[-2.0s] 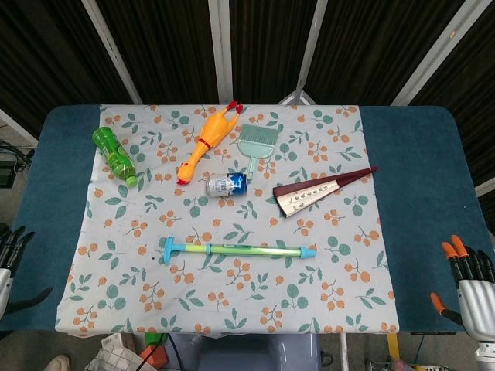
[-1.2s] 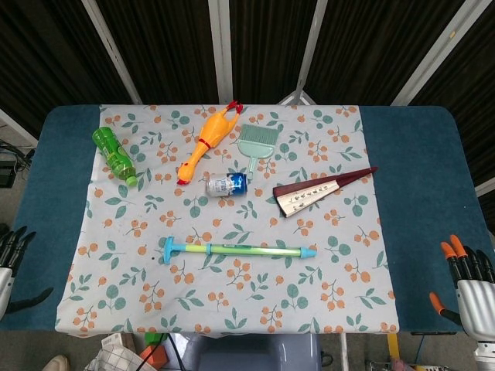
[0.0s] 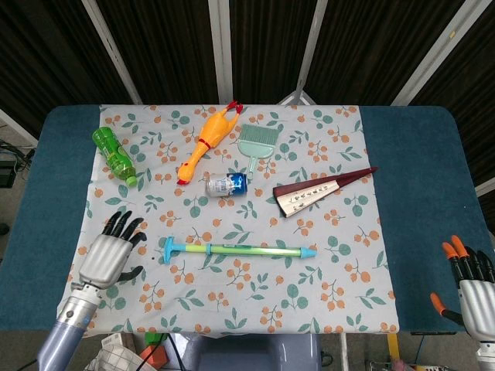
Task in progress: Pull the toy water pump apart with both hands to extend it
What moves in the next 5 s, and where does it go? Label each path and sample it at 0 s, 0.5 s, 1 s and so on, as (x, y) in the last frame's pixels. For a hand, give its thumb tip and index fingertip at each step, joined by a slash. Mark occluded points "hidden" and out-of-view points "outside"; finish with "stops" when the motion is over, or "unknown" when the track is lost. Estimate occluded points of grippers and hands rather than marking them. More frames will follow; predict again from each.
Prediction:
green and blue toy water pump: (240, 250) (240, 250) (240, 250) (240, 250) (240, 250) (241, 247) (241, 247) (237, 245) (233, 243) stops
left robot hand: (142, 267)/(145, 239) (174, 259)/(176, 236) (180, 255)/(182, 233) (182, 254)/(185, 233) (181, 253)/(182, 234) (180, 251)/(183, 233) (181, 250)/(183, 233) (177, 249)/(179, 232) (172, 247)/(173, 233) (172, 248)/(172, 236) (171, 249)/(171, 237)
right robot hand: (432, 294)/(444, 243) (431, 294)/(442, 244) (430, 294)/(440, 244) (429, 294)/(440, 244) (429, 294)/(441, 244) (425, 292)/(436, 241) (375, 282)/(378, 230) (311, 278)/(308, 233) (288, 267)/(287, 228) (297, 259)/(298, 223) (295, 260)/(297, 225)

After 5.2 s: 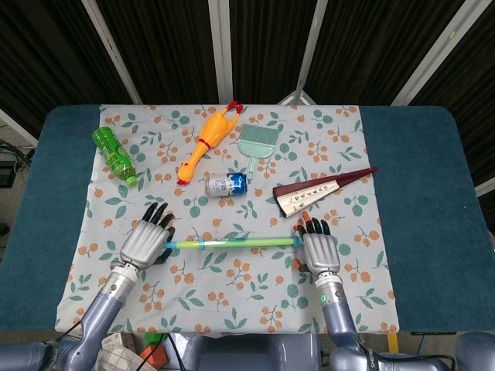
green and blue toy water pump: (231, 243) (227, 243) (228, 247) (230, 247) (237, 244) (247, 240) (251, 236) (256, 236) (265, 240) stops
left robot hand: (170, 250)/(170, 238) (166, 249)/(166, 237) (166, 250)/(166, 238) (166, 250)/(166, 239) (162, 249)/(162, 238) (153, 248)/(151, 237) (143, 244)/(141, 234) (138, 243)/(136, 233) (137, 257)/(144, 221) (127, 262)/(133, 216) (88, 284)/(81, 229)
right robot hand: (295, 260)/(296, 226) (288, 259)/(291, 233) (289, 258)/(291, 237) (296, 257)/(296, 239) (316, 254)/(316, 234) (342, 247)/(344, 230) (357, 243)/(361, 226) (369, 242)/(373, 223) (374, 247)/(379, 222) (375, 250)/(381, 204) (398, 273)/(407, 222)

